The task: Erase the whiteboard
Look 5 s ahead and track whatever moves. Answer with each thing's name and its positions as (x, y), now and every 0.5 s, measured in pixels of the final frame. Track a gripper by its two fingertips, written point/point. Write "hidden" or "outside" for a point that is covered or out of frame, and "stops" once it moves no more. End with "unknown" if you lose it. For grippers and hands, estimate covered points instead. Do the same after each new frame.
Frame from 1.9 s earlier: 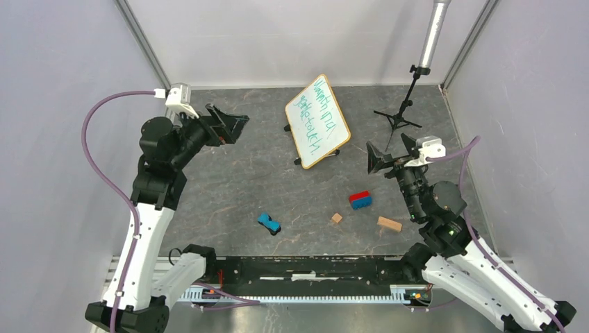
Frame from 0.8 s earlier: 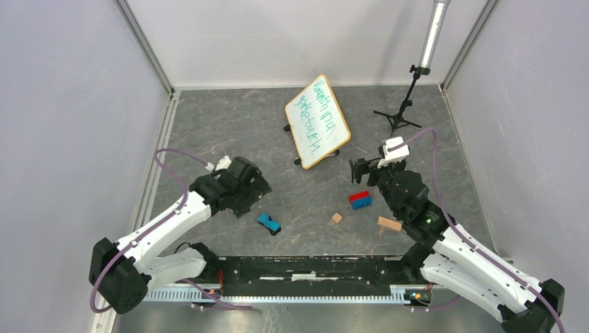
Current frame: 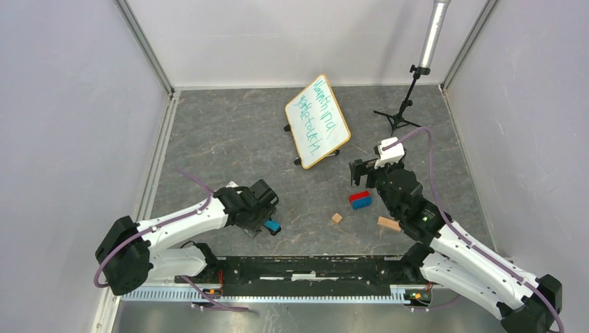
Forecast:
blue bone-shaped eraser: (270, 224) (270, 224) (270, 224) (270, 224) (273, 210) (283, 189) (307, 152) (323, 131) (325, 125) stops
robot's left gripper: (260, 228)/(272, 212) (265, 225)/(273, 215) (265, 225)/(272, 217) (266, 225)/(271, 218) (264, 214)/(269, 210) (280, 189)/(285, 187) (301, 152)/(305, 149) (322, 130)/(326, 128) (320, 127)/(331, 119) stops
robot's right gripper: (351, 161)/(379, 154) (350, 163)/(378, 155) (350, 163)/(378, 156) (348, 166)/(375, 158) (347, 173)/(372, 164) (347, 151)/(366, 149) (343, 130)/(354, 131) (341, 132)/(348, 132) (343, 132)/(343, 132) stops

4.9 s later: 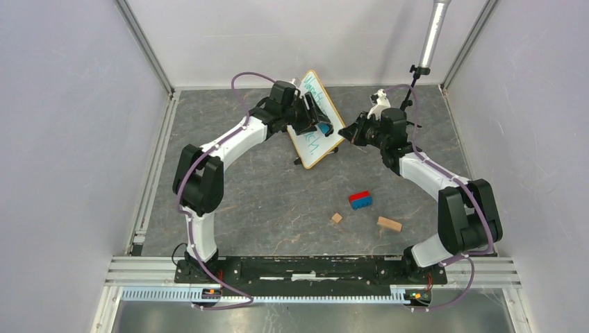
blue bone-shaped eraser: (324, 126) (323, 125) (323, 125) (316, 121) (320, 120) (330, 119) (314, 129) (309, 139) (309, 144) (314, 144) (309, 152)
robot's left gripper: (317, 128)/(329, 121) (319, 127)/(328, 121) (321, 127)/(328, 123) (309, 119)/(313, 116) (319, 124)/(322, 121) (325, 120)/(328, 118) (313, 131)/(316, 129) (326, 130)/(329, 128) (303, 148)/(306, 146) (319, 144)/(322, 142) (306, 155)/(309, 154)

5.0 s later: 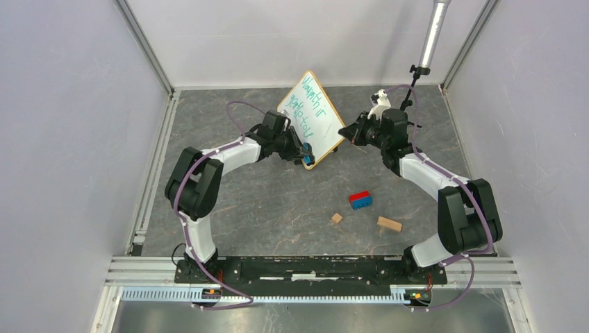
blue bone-shaped eraser: (307, 154) (319, 137) (304, 132) (309, 123) (310, 116) (302, 115) (296, 114) (292, 115) (291, 111) (296, 103) (294, 99)
robot's left gripper: (305, 156)/(308, 154) (318, 138)/(321, 137) (306, 132)/(309, 130) (297, 131)/(299, 129) (311, 117)/(313, 115) (288, 125)/(290, 123) (301, 107)/(304, 105) (303, 103)/(305, 101) (286, 115)/(288, 113) (303, 97)/(305, 95) (287, 104)/(289, 101)

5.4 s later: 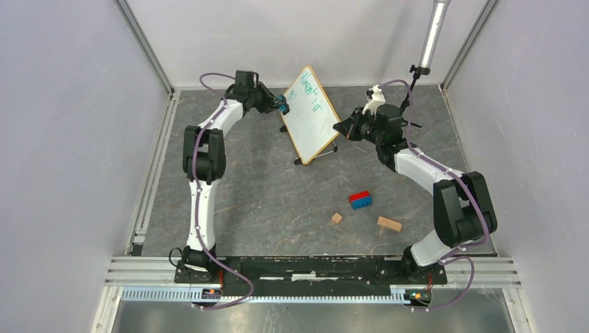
blue bone-shaped eraser: (283, 104) (293, 89) (284, 95) (286, 92) (288, 91) (282, 105) (295, 110) (293, 119) (308, 110) (318, 105) (294, 140)
robot's left gripper: (282, 105)/(284, 103) (296, 86)/(298, 84) (277, 102)/(278, 100) (284, 89)/(285, 87) (288, 90)/(289, 88) (276, 107)/(277, 105) (303, 110)/(305, 109) (287, 124)/(288, 123) (306, 105)/(307, 104) (319, 103)/(320, 103) (295, 107)/(296, 106)

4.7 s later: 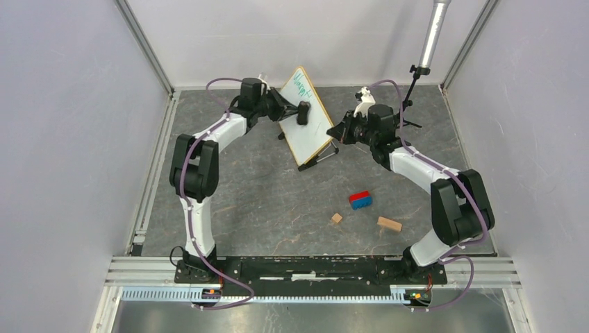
blue bone-shaped eraser: (303, 113) (285, 167) (284, 167) (284, 167) (284, 167) (284, 167) (283, 167) (283, 167) (286, 159) (298, 127) (310, 104)
wood-framed whiteboard: (305, 116) (299, 118) (309, 122) (316, 128) (317, 130) stops
robot's left gripper: (299, 110)/(300, 109) (296, 102)/(297, 101) (286, 124)/(293, 115) (277, 151)/(293, 143) (277, 166)/(293, 166) (276, 165)/(293, 166) (277, 169)/(290, 170) (277, 171)/(289, 172) (282, 167)/(288, 167) (297, 132)/(303, 131) (305, 105)/(315, 100)
robot's right gripper: (329, 131)/(329, 131) (326, 122)/(326, 122) (335, 124)/(335, 124) (347, 131)/(347, 131) (347, 135)/(347, 135) (346, 136)/(349, 135) (346, 137)/(350, 136) (344, 139)/(352, 138) (344, 136)/(344, 136) stops

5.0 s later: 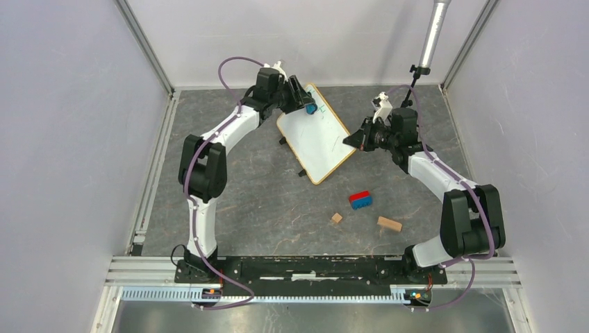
blue bone-shaped eraser: (310, 104) (309, 104) (313, 104) (318, 111) (309, 107) (312, 102) (319, 98) (313, 98) (329, 109) (321, 89) (312, 90)
robot's left gripper: (305, 105)/(314, 101) (305, 104)/(312, 100) (313, 104)/(317, 101) (314, 109)/(318, 107) (305, 103)/(309, 100) (329, 119)/(334, 118) (324, 104)/(328, 102) (312, 98)/(316, 96) (328, 108)/(333, 107) (318, 85)/(322, 83) (310, 89)/(314, 88)

